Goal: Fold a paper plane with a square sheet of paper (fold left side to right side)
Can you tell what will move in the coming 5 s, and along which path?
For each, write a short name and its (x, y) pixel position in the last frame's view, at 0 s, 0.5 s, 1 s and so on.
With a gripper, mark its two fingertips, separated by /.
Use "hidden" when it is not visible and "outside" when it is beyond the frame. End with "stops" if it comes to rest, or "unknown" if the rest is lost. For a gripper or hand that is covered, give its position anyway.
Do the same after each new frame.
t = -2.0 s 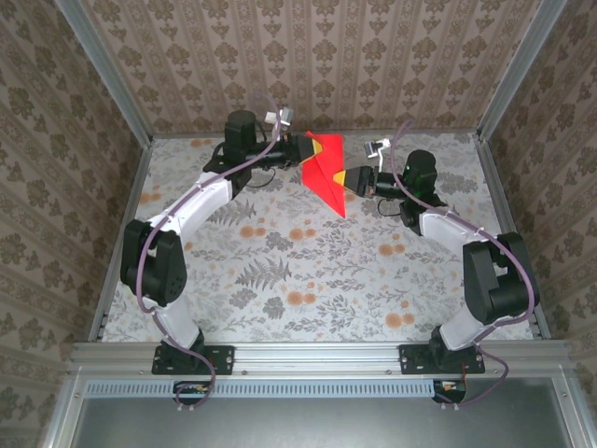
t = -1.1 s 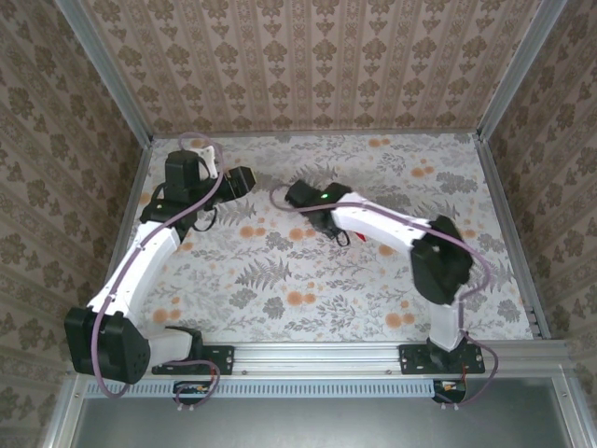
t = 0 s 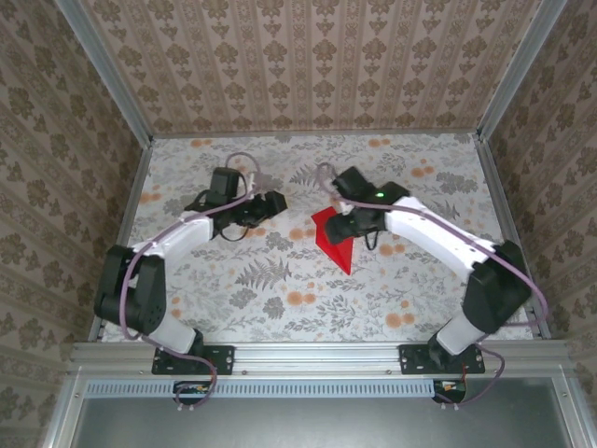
robot's left gripper: (272, 215)/(287, 206) (310, 229)/(322, 221) (316, 219)/(316, 219) (318, 225)/(318, 225) (318, 230)/(318, 230) (314, 227)/(319, 226) (303, 214)/(316, 222) (319, 251)/(336, 268) (319, 247)/(333, 264) (320, 251)/(328, 261) (324, 256)/(326, 259)
robot's right gripper: (334, 235)/(359, 225) (351, 213)/(378, 219) (347, 215)/(363, 217) (339, 221)/(350, 223) (340, 223)/(345, 224) (345, 224)/(345, 224) (351, 214)/(351, 214) (349, 217)/(349, 217) stops

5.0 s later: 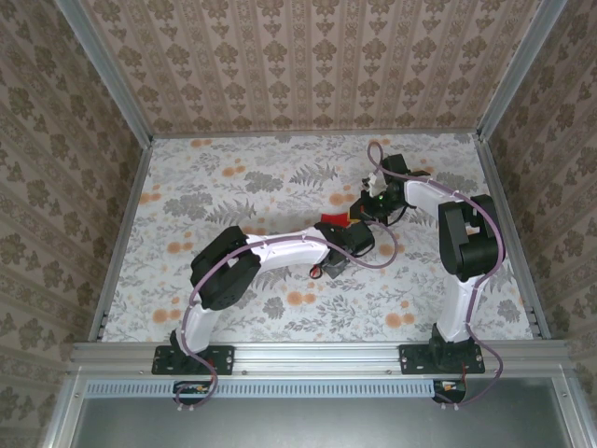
red folded paper: (331, 240) (333, 240) (334, 240) (334, 240) (335, 239) (336, 237) (339, 231) (346, 232) stops
robot's left gripper: (324, 256)/(326, 259) (327, 257)/(330, 261) (327, 257)/(331, 261) (327, 256)/(331, 260) (328, 254)/(337, 262) (331, 257)/(333, 259) (333, 243)/(334, 243) (343, 244)/(344, 244) stops
robot's right gripper: (348, 220)/(348, 220) (348, 215)/(355, 219) (356, 217)/(367, 225) (349, 226)/(356, 232) (352, 230)/(352, 230) (350, 227)/(354, 230) (370, 202)/(386, 211) (363, 228)/(377, 236) (354, 226)/(365, 233) (347, 226)/(356, 232) (346, 225)/(355, 231)

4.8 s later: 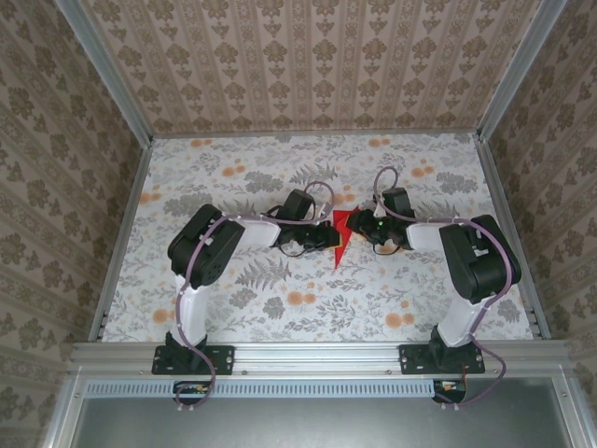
robot's left gripper: (340, 245)/(341, 244) (340, 245)/(342, 244) (333, 243)/(340, 240) (331, 235)/(339, 231) (336, 232)/(338, 231) (335, 232)/(336, 231) (335, 232)/(336, 232) (335, 232)/(335, 232) (334, 232)/(335, 232) (332, 231)/(336, 229) (335, 229)/(339, 228)
robot's right gripper: (346, 224)/(354, 230) (346, 225)/(354, 232) (346, 226)/(354, 232) (346, 226)/(354, 232) (346, 226)/(354, 232) (345, 225)/(355, 232) (349, 218)/(356, 222) (342, 214)/(347, 217) (345, 220)/(349, 223) stops

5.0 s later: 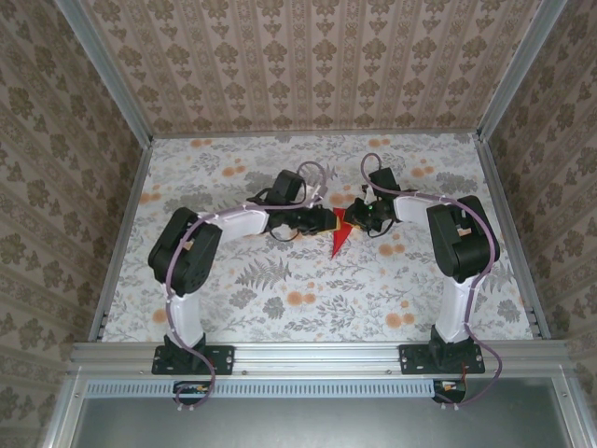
robot's left gripper: (334, 229)/(339, 227) (341, 244)/(345, 243) (338, 249)/(343, 247) (339, 254)/(343, 252) (338, 255)/(339, 254) stops
robot's right gripper: (345, 222)/(350, 224) (345, 222)/(350, 224) (345, 222)/(350, 224) (346, 222)/(350, 224) (349, 220)/(351, 220) (340, 236)/(342, 236) (341, 231)/(343, 232) (343, 225)/(345, 226) (350, 212)/(351, 212) (360, 195)/(362, 196) (345, 219)/(347, 220)

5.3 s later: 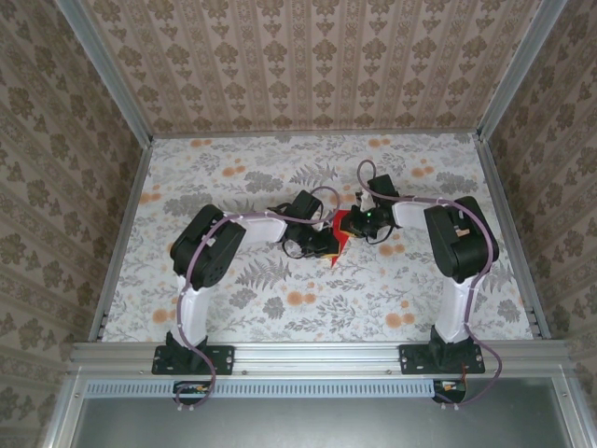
robot's left gripper: (336, 254)/(338, 254) (338, 250)/(341, 250) (335, 260)/(338, 259) (333, 260)/(336, 259) (331, 262)/(334, 262) (328, 267)/(330, 267) (323, 261)/(324, 260) (340, 254)/(342, 253) (338, 259)/(340, 259) (332, 267)/(334, 266) (318, 253)/(323, 252)
robot's right gripper: (340, 229)/(342, 230) (341, 229)/(343, 230) (341, 229)/(343, 230) (341, 230)/(343, 231) (342, 230)/(344, 231) (342, 231)/(344, 232) (342, 231)/(344, 232) (342, 231)/(344, 232) (342, 231)/(344, 232) (342, 232)/(344, 233) (343, 218)/(351, 220)

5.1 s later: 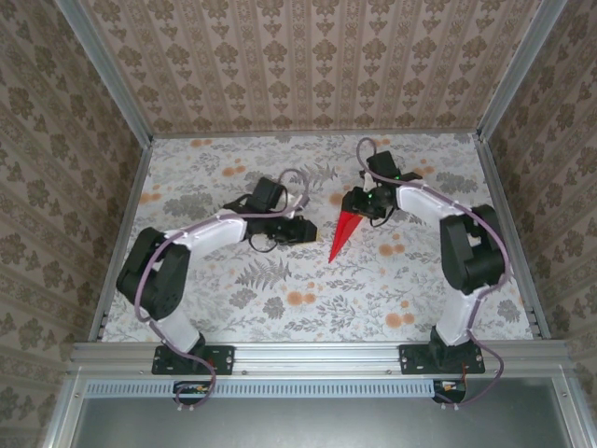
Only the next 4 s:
red folded paper: (344, 229) (343, 228) (339, 229) (336, 240) (341, 240) (341, 241) (343, 242) (346, 241) (348, 240)
robot's left gripper: (313, 241)/(318, 240) (286, 223)/(293, 220) (281, 221)/(289, 219) (276, 222)/(286, 219) (264, 213)/(278, 209) (255, 212)/(269, 207) (251, 214)/(265, 209) stops
robot's right gripper: (345, 209)/(357, 213) (341, 224)/(360, 230) (342, 224)/(343, 224) (349, 246)/(353, 248) (346, 237)/(360, 238) (328, 249)/(345, 245) (334, 252)/(347, 248) (345, 251)/(345, 251) (351, 250)/(352, 250)

